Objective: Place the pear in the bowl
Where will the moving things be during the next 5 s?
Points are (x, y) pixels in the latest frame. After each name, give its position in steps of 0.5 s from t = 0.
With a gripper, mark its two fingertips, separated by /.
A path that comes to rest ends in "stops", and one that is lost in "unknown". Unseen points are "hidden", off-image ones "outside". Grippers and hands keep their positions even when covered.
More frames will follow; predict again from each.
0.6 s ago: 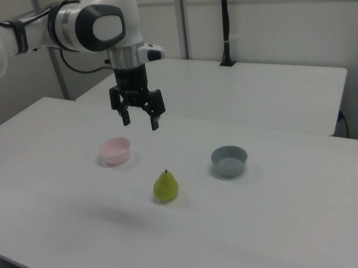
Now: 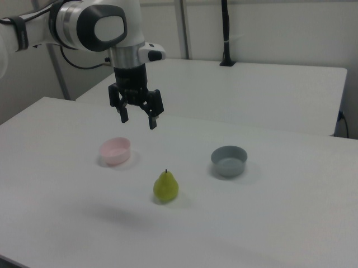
green pear: (166, 187) (166, 187) (166, 187) (166, 187) (166, 187) (166, 187) (166, 186) (165, 184) (158, 167) (145, 142) (121, 127)
gripper: (153, 128)/(127, 122) (153, 131)/(128, 125) (152, 130)/(127, 123) (151, 129)/(126, 123) (157, 139)/(132, 133) (173, 166)/(148, 162) (176, 183)/(152, 180) (175, 187)/(155, 186) (171, 165)/(151, 164) (157, 143)/(137, 142) (128, 126)/(111, 124)

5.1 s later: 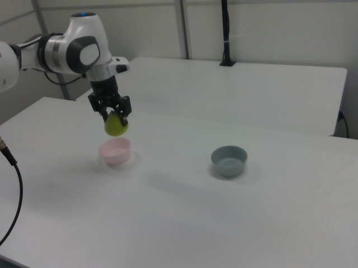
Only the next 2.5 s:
green pear: (116, 124) (116, 131) (117, 139) (117, 145) stops
gripper: (125, 125)/(109, 122) (120, 134)/(106, 131) (124, 141)/(110, 138) (123, 142)/(105, 138) (126, 124)/(108, 120) (136, 116)/(115, 111)

